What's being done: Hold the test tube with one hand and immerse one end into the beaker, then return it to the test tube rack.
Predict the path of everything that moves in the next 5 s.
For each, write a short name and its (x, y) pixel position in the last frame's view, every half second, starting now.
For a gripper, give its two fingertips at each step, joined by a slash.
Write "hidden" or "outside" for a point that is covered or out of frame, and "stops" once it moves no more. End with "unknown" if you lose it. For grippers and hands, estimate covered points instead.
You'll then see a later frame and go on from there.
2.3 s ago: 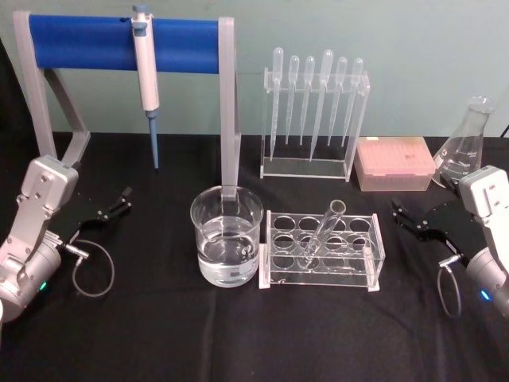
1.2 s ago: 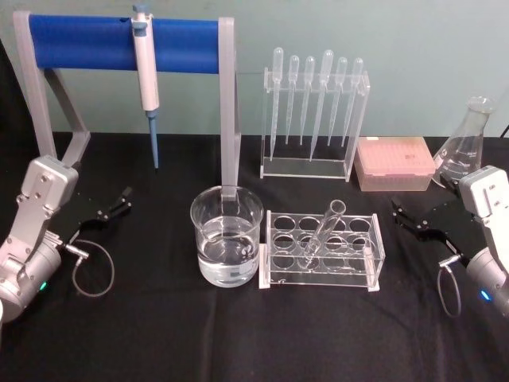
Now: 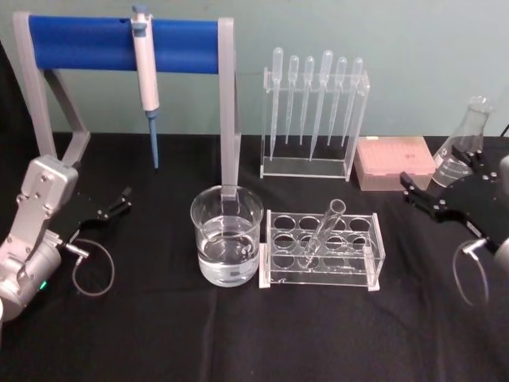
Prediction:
glass test tube: (322, 234) (322, 234) (322, 234) (322, 234) (322, 234) (322, 234) (322, 234) (324, 232) (327, 226) (333, 199) (332, 177)
robot's right gripper: (405, 182)/(454, 153) (396, 245)/(430, 206) (364, 275)/(387, 230) (331, 263)/(353, 216) (314, 247)/(337, 201) (307, 244)/(330, 199) (311, 236)/(327, 204) (318, 226)/(324, 214) (320, 223)/(326, 213) (326, 191)/(331, 179) (327, 161)/(331, 150)

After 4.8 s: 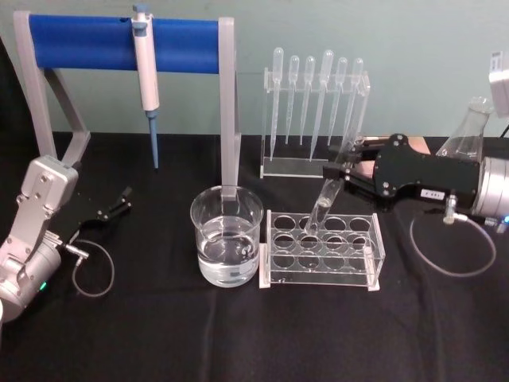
glass test tube: (333, 182) (331, 168) stops
robot's right gripper: (328, 171)/(332, 159) (324, 156)/(328, 144) stops

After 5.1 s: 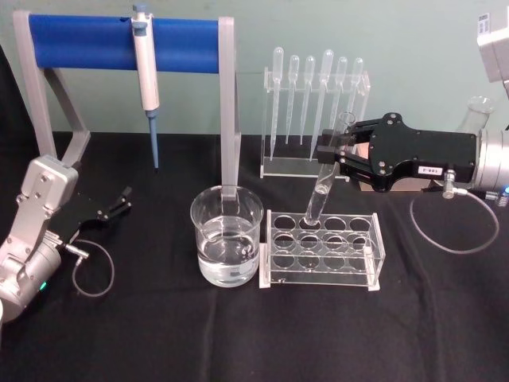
glass test tube: (329, 168) (329, 168) (329, 168) (329, 168) (329, 168) (327, 165) (322, 159) (309, 150) (262, 140) (238, 157) (235, 187)
robot's right gripper: (322, 156)/(326, 145) (322, 156)/(326, 145) (322, 156)/(326, 145) (322, 156)/(326, 145) (322, 157)/(326, 145) (322, 156)/(326, 145) (322, 157)/(326, 145) (304, 137)/(307, 125) (245, 125)/(248, 112) (226, 150)/(229, 138) (225, 179)/(227, 167)

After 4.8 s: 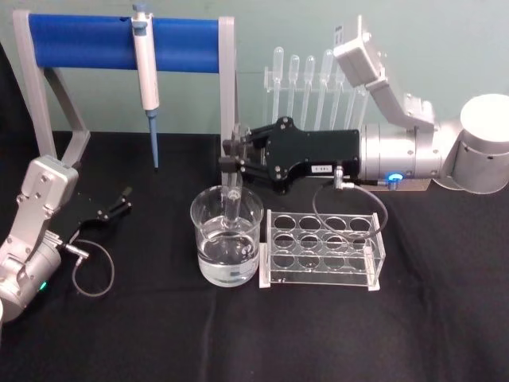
glass test tube: (236, 175) (236, 196) (240, 205) (240, 212) (239, 214) stops
robot's right gripper: (225, 166)/(228, 154) (225, 190)/(228, 178) (229, 200)/(231, 188) (229, 208)/(232, 196) stops

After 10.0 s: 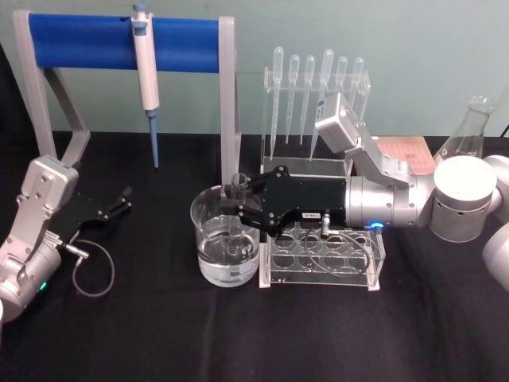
glass test tube: (236, 214) (236, 214) (237, 203) (241, 162) (255, 149) (303, 167) (336, 186) (335, 196) (330, 207) (325, 218) (323, 223)
robot's right gripper: (227, 210)/(229, 198) (227, 210)/(229, 198) (227, 195)/(230, 183) (233, 149)/(236, 136) (243, 139)/(247, 126) (301, 157)/(305, 143) (332, 181)/(336, 168) (329, 189)/(333, 176) (323, 201)/(327, 190) (318, 210)/(322, 199) (316, 215)/(320, 204)

